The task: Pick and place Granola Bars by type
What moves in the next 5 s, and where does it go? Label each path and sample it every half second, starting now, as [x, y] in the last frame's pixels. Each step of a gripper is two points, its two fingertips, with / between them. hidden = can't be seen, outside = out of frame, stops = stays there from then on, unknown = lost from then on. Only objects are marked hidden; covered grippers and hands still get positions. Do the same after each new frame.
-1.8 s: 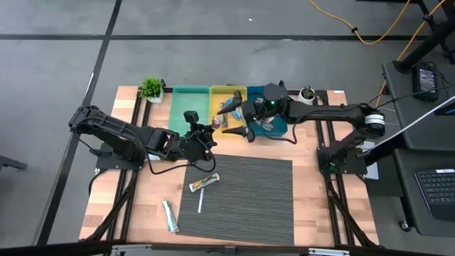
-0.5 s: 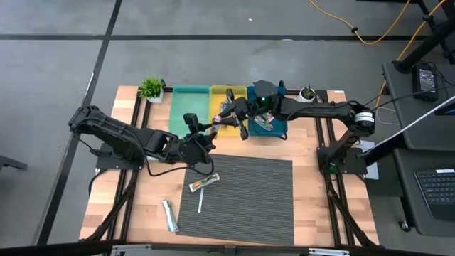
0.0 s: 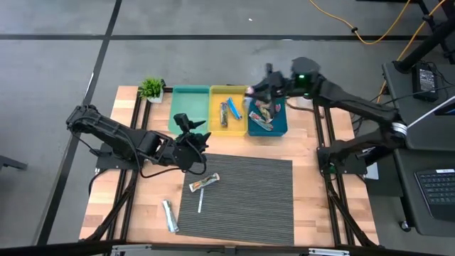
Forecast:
pink and blue granola bar: [248, 97] [267, 97] [269, 92] [265, 97] [261, 102] [257, 107] [257, 110] stops
robot's right gripper: [243, 96]/[242, 94] [263, 94]/[264, 92] [265, 87]/[266, 86] [260, 89]/[261, 88] [257, 102]/[258, 101] [253, 106]/[253, 106] [251, 108]/[252, 106] [253, 108]/[256, 103] [269, 99]/[272, 92] [276, 144]/[275, 141] [286, 158]/[286, 158]

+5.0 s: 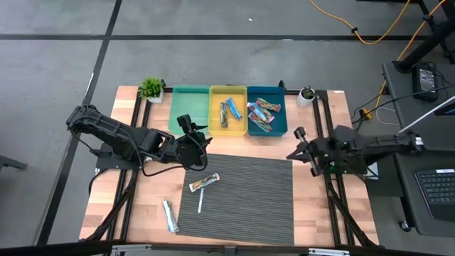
robot's left gripper: [208, 127]/[212, 137] [208, 127]/[212, 137] [209, 130]/[212, 141] [209, 130]/[212, 141] [203, 157]/[205, 165] [205, 171]/[207, 181] [205, 174]/[207, 185] [205, 178]/[206, 182] [211, 175]/[211, 175] [215, 165]/[215, 165] [203, 121]/[203, 121]
robot's right gripper: [286, 158]/[286, 158] [296, 160]/[296, 160] [289, 160]/[289, 160] [288, 159]/[288, 158] stops

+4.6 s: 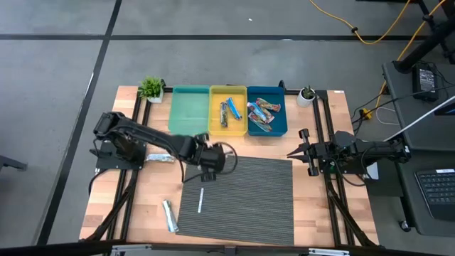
orange and white granola bar: hidden hidden [190, 94] [189, 96] [189, 101] [190, 105] stops
robot's left gripper: [213, 158]/[213, 158] [200, 115]/[200, 116] [194, 99]/[194, 99] [190, 95]/[190, 95] [192, 104]/[192, 104] [193, 108]/[193, 108] [190, 106]/[192, 109] [180, 112]/[182, 116] [168, 134]/[170, 138] [166, 149]/[168, 154] [160, 152]/[164, 161]

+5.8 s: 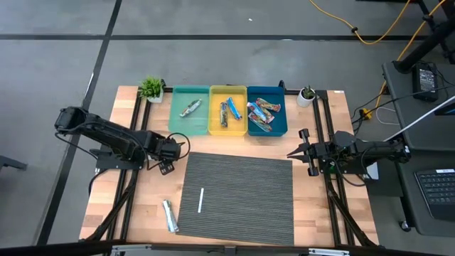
silver granola bar: [161, 158] [162, 157] [163, 156] [173, 138] [183, 120] [190, 103] [186, 95] [189, 96] [188, 99] stops
robot's left gripper: [164, 153]/[168, 163] [164, 153]/[168, 158] [172, 153]/[173, 154] [185, 145]/[186, 146] [203, 126]/[204, 127] [199, 100]/[200, 101] [194, 91]/[195, 92] [195, 95]/[196, 96] stops

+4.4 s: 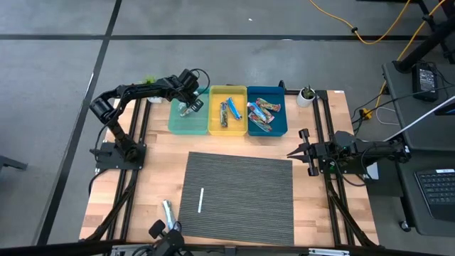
silver granola bar: [170, 216] [170, 216] [170, 216] [170, 216] [170, 216] [170, 216] [170, 216] [170, 216] [170, 216] [173, 213] [177, 207]
robot's left gripper: [192, 97]/[194, 99] [192, 94]/[196, 98] [196, 109]/[199, 114] [199, 139]/[200, 145] [182, 182]/[181, 189] [175, 204]/[176, 211] [168, 215]/[172, 220] [167, 215]/[173, 221] [163, 213]/[173, 221] [166, 208]/[175, 217] [174, 200]/[182, 210]

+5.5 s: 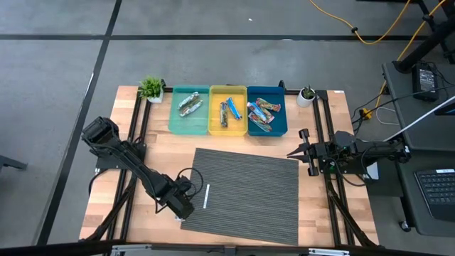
silver granola bar: [177, 206] [177, 206] [177, 206] [179, 202] [181, 197] [183, 188] [186, 157] [187, 131] [188, 113] [194, 105] [196, 108]
robot's left gripper: [177, 197]/[185, 206] [177, 193]/[186, 202] [175, 195]/[183, 204] [177, 197]/[182, 201] [178, 199]/[178, 200] [182, 184]/[182, 184] [189, 161]/[189, 161] [186, 122]/[186, 122] [185, 107]/[185, 107] [197, 101]/[197, 101] [199, 107]/[199, 107]

